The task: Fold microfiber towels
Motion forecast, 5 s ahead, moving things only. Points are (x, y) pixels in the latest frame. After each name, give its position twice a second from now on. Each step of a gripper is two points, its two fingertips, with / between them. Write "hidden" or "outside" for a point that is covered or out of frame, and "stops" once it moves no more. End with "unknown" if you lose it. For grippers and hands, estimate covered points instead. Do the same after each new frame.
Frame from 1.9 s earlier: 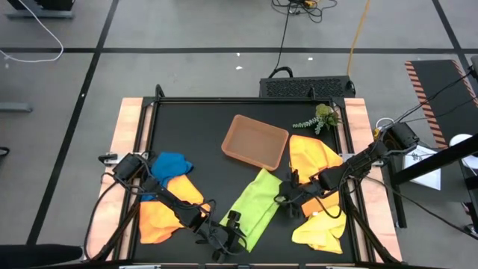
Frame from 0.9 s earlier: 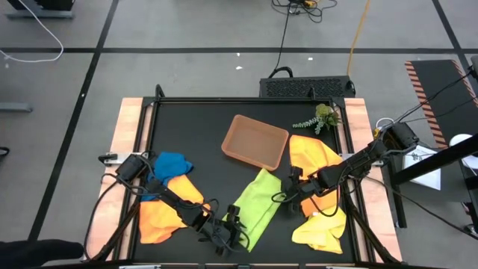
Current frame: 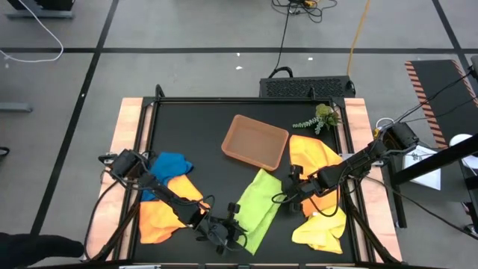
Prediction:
left gripper: (246, 230)/(245, 232) (248, 228)/(247, 230) (249, 228)/(248, 231) (250, 229)/(249, 231) (251, 230)/(250, 232) (253, 234)/(253, 237) (256, 237)/(256, 240) (259, 239)/(256, 247) (260, 234)/(256, 246) (257, 224)/(253, 238) (249, 217)/(246, 228)
right gripper: (279, 200)/(280, 203) (280, 200)/(281, 203) (282, 194)/(283, 197) (284, 188)/(284, 192) (285, 185)/(286, 189) (288, 186)/(288, 190) (289, 191)/(289, 195) (287, 194)/(288, 199) (287, 191)/(288, 198) (289, 183)/(290, 191) (290, 177)/(290, 186)

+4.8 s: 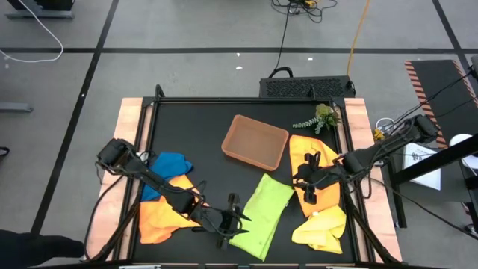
left gripper: (252, 220)/(249, 232) (245, 212)/(242, 222) (239, 205)/(235, 214) (239, 204)/(235, 214) (239, 203)/(236, 212) (241, 200)/(238, 209) stops
right gripper: (292, 177)/(293, 185) (287, 178)/(287, 187) (280, 181)/(280, 190) (271, 196)/(273, 204) (268, 210)/(272, 218) (264, 225)/(269, 232) (259, 243)/(265, 249) (260, 243)/(265, 250) (259, 247)/(265, 253) (256, 248)/(260, 254) (258, 247)/(260, 251)

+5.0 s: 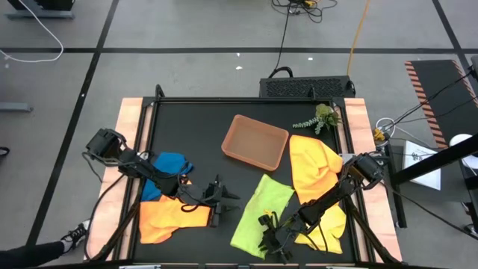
green microfiber towel: (262, 216) (262, 217) (262, 218) (262, 218) (262, 218) (264, 222) (267, 227) (267, 228) (267, 228) (265, 220) (264, 210)
right gripper: (258, 247)/(260, 251) (260, 248)/(263, 253) (262, 248)/(265, 254) (262, 246)/(265, 251) (262, 247)/(264, 250) (266, 247)/(268, 250) (276, 245)/(278, 248) (279, 241)/(282, 244) (281, 225)/(284, 228) (282, 202)/(284, 205) (277, 189)/(278, 193)

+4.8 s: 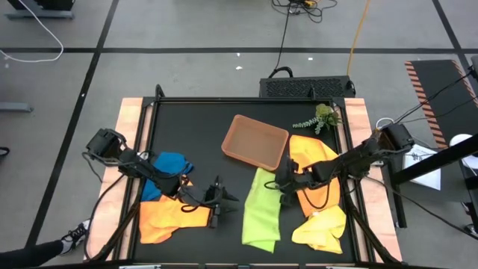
left gripper: (240, 201)/(238, 210) (239, 208)/(237, 217) (245, 208)/(243, 217) (251, 206)/(250, 215) (261, 194)/(261, 202) (260, 188)/(261, 197) (257, 189)/(257, 193) (258, 186)/(259, 192) (255, 200)/(255, 209) (241, 223)/(239, 233) (234, 233)/(231, 242)
right gripper: (279, 190)/(280, 193) (274, 187)/(274, 193) (271, 205)/(272, 211) (269, 222)/(271, 228) (270, 238)/(274, 242) (270, 236)/(271, 241) (274, 239)/(275, 244) (277, 238)/(278, 244) stops

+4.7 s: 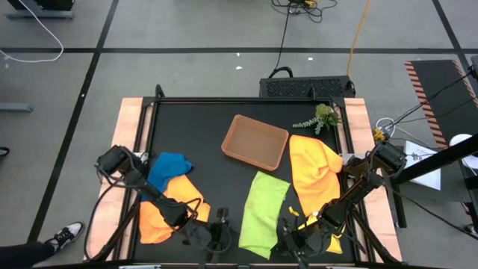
left gripper: (234, 232)/(231, 241) (234, 233)/(231, 242) (235, 235)/(231, 244) (235, 237)/(231, 246) (240, 239)/(234, 248) (244, 240)/(237, 249) (246, 242)/(238, 250) (243, 243)/(238, 249) (240, 245)/(237, 249) (240, 244)/(237, 249) (243, 242)/(238, 248)
right gripper: (278, 238)/(278, 247) (274, 239)/(276, 247) (271, 240)/(274, 248) (267, 241)/(273, 249) (267, 240)/(271, 248) (266, 239)/(269, 247) (266, 238)/(268, 247) (266, 228)/(268, 237) (269, 208)/(269, 217) (276, 195)/(275, 203) (277, 193)/(275, 201)

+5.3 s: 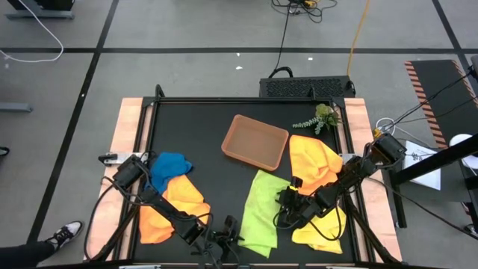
right gripper: (276, 194)/(275, 201) (276, 194)/(275, 201) (276, 194)/(275, 201) (275, 193)/(274, 201) (275, 193)/(273, 200) (275, 193)/(273, 200) (267, 217)/(269, 225) (264, 241)/(267, 250) (264, 244)/(269, 252) (264, 247)/(270, 254) (265, 249)/(270, 255)

